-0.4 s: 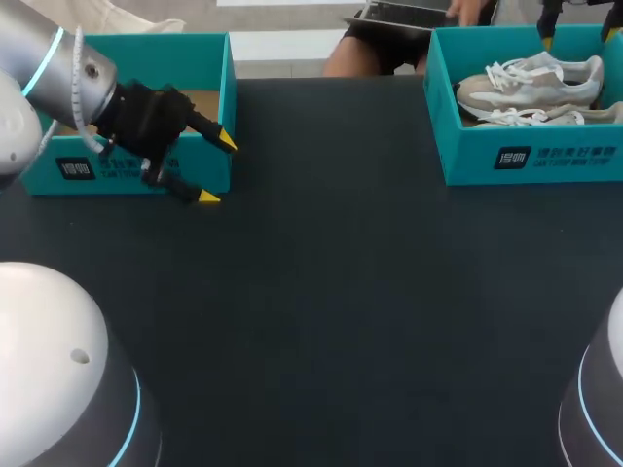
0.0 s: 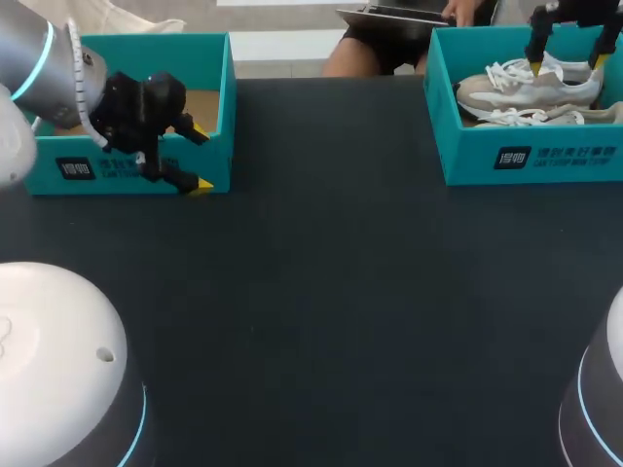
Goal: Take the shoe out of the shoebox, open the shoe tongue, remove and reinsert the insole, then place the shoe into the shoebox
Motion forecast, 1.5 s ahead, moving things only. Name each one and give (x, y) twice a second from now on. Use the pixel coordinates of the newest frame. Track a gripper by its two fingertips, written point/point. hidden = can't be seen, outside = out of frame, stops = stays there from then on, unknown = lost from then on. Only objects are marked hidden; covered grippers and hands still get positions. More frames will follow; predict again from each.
robot's left gripper: (204, 148)/(209, 191) (192, 155)/(219, 191) (169, 155)/(213, 174) (143, 158)/(196, 156)
robot's right gripper: (535, 80)/(586, 73) (532, 90)/(583, 81) (536, 96)/(588, 90) (540, 125)/(592, 117)

